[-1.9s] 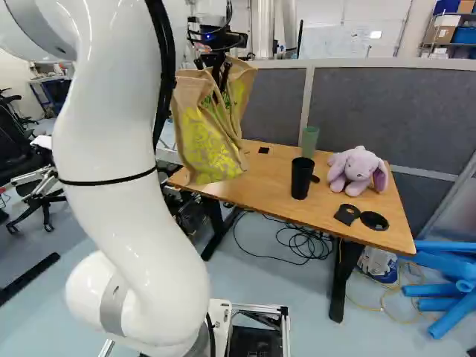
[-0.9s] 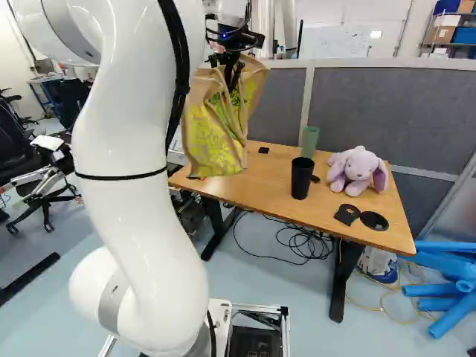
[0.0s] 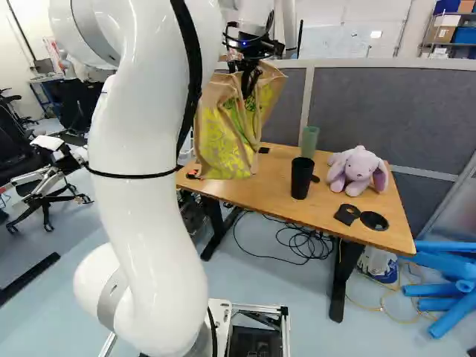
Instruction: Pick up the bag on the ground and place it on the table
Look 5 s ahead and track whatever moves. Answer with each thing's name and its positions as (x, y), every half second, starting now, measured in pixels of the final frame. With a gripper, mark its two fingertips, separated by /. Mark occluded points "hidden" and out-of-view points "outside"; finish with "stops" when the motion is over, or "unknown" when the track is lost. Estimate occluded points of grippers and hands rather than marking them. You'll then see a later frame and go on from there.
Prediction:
tan tote bag with yellow-green print: (235, 121) (238, 129) (237, 130) (237, 129) (239, 131) (241, 132) (245, 138) (248, 146) (254, 152) (259, 155) (257, 155)
black gripper with orange fingertips: (242, 100)/(245, 102) (245, 111)/(248, 112) (244, 112)/(246, 114) (240, 116)/(242, 118) (243, 117)/(245, 120) (246, 118)/(248, 121) (249, 124)/(251, 127) (252, 132)/(255, 134) (258, 139)/(260, 141) (263, 141)/(266, 144) (256, 137)/(271, 147)

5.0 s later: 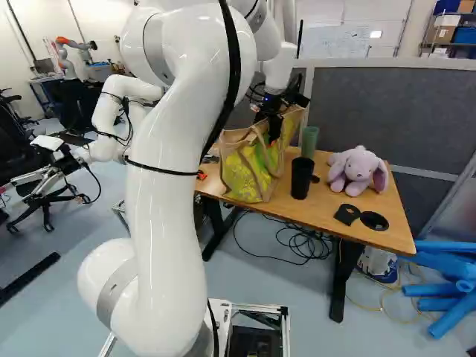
tan tote bag with yellow-green print: (257, 155) (254, 154) (254, 153) (254, 152) (254, 152) (254, 152) (254, 152) (256, 146) (260, 133) (262, 127) (262, 126)
black gripper with orange fingertips: (256, 137)/(271, 147) (251, 128)/(277, 142) (252, 121)/(277, 136) (252, 113)/(277, 128) (251, 103)/(277, 119) (251, 94)/(277, 110) (250, 88)/(277, 104) stops

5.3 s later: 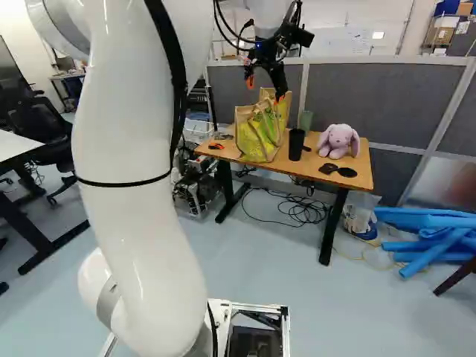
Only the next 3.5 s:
black gripper with orange fingertips: (250, 89)/(277, 105) (249, 94)/(276, 110) (247, 102)/(273, 117) (243, 112)/(271, 126) (238, 125)/(266, 137) (231, 138)/(260, 148) (225, 151)/(253, 157) (219, 162)/(248, 166)

